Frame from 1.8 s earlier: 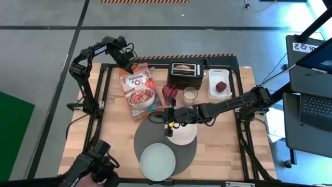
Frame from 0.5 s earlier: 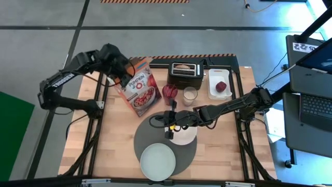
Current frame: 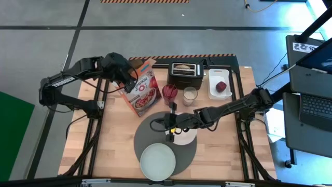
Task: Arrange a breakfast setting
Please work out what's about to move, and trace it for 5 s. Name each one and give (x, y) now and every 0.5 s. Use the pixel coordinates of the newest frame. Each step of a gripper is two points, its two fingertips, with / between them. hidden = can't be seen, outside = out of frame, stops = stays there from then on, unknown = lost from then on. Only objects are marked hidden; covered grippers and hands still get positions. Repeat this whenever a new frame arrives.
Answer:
robot's left gripper: (136, 79)/(136, 79) (144, 86)/(144, 86) (146, 87)/(148, 90) (145, 78)/(147, 84) (133, 56)/(135, 64) (134, 46)/(135, 53) (125, 31)/(135, 39) (101, 53)/(109, 60) (117, 90)/(122, 94) (122, 103)/(127, 108) (126, 109)/(131, 117)
robot's right gripper: (156, 121)/(156, 121) (156, 121)/(156, 120) (156, 121)/(156, 120) (156, 119)/(156, 119) (156, 119)/(156, 119) (156, 118)/(156, 118) (158, 111)/(158, 110) (165, 110)/(165, 109) (192, 95)/(192, 94) stops

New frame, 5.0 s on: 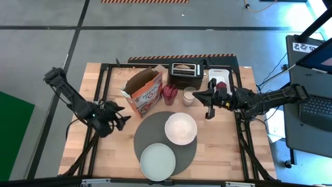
orange pumpkin cereal box: (143, 92) (143, 92) (143, 92) (142, 90) (143, 89) (145, 85) (147, 82) (150, 81) (150, 81) (147, 80) (141, 79)
robot's left gripper: (126, 109)/(131, 117) (129, 107)/(136, 116) (131, 108)/(138, 115) (132, 105)/(141, 113) (134, 103)/(144, 109) (139, 98)/(148, 105) (139, 94)/(148, 102) (143, 97)/(147, 101) (142, 96)/(147, 100) (140, 95)/(144, 99) (132, 95)/(136, 99)

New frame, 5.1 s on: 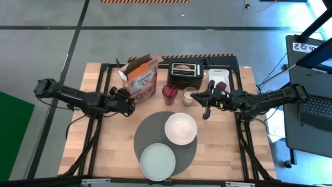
orange pumpkin cereal box: (140, 79) (140, 82) (140, 83) (139, 84) (139, 83) (142, 90) (146, 97) (148, 102) (150, 107) (150, 110) (151, 112)
robot's left gripper: (130, 94)/(134, 99) (126, 96)/(129, 101) (126, 98)/(129, 102) (125, 96)/(127, 101) (121, 90)/(123, 95) (118, 93)/(118, 98) (127, 97)/(124, 103) (134, 96)/(131, 101) (134, 94)/(132, 98) (132, 96)/(130, 100) (137, 101)/(134, 105)
robot's right gripper: (190, 95)/(190, 95) (191, 94)/(191, 93) (191, 94)/(191, 93) (191, 94)/(191, 93) (191, 93)/(191, 92) (201, 83)/(201, 82) (206, 81)/(206, 80) (205, 83)/(205, 83) (205, 84)/(205, 83) (203, 86)/(203, 86) (203, 88)/(203, 88)

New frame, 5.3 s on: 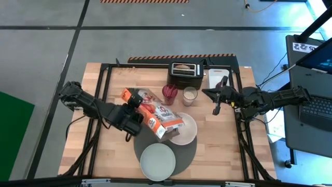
orange pumpkin cereal box: (153, 112) (154, 110) (155, 108) (156, 108) (156, 107) (156, 107) (155, 106) (155, 106) stops
robot's left gripper: (138, 100)/(135, 103) (139, 97)/(137, 100) (142, 96)/(140, 98) (144, 95)/(141, 97) (144, 95)/(141, 97) (144, 93)/(141, 95) (144, 94)/(141, 95) (145, 94)/(142, 95) (147, 95)/(143, 95) stops
robot's right gripper: (202, 91)/(202, 90) (202, 91)/(202, 90) (201, 93)/(201, 93) (201, 94)/(201, 94) (201, 95)/(201, 94) (201, 95)/(201, 95) stops

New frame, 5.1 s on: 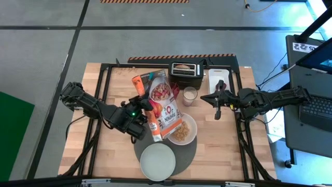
robot's right gripper: (200, 98)/(200, 97) (200, 98)/(200, 97) (200, 97)/(200, 97) (188, 102)/(188, 101) (168, 107)/(168, 107) (165, 101)/(165, 100) (162, 102)/(162, 102) (162, 103)/(162, 103) (161, 104)/(161, 104) stops

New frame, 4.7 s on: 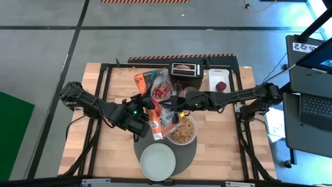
orange pumpkin cereal box: (158, 103) (158, 105) (158, 106) (157, 105) (154, 103) (155, 105) (158, 111) (165, 112) (153, 94) (135, 72) (120, 68)
robot's left gripper: (149, 91)/(146, 92) (149, 94)/(146, 94) (149, 93)/(145, 93) (148, 92)/(145, 93) (143, 91)/(140, 92) (141, 92)/(139, 94) (138, 99)/(137, 103) (145, 113)/(146, 117) (145, 111)/(149, 114) (135, 94)/(138, 97) (115, 87)/(117, 91)
robot's right gripper: (159, 104)/(159, 104) (158, 106)/(158, 106) (159, 102)/(159, 102) (159, 99)/(159, 99) (168, 95)/(168, 95) (179, 91)/(179, 91) (188, 93)/(188, 93) (195, 89)/(195, 89) (221, 80)/(221, 80) (222, 87)/(223, 87) (211, 95)/(211, 95)

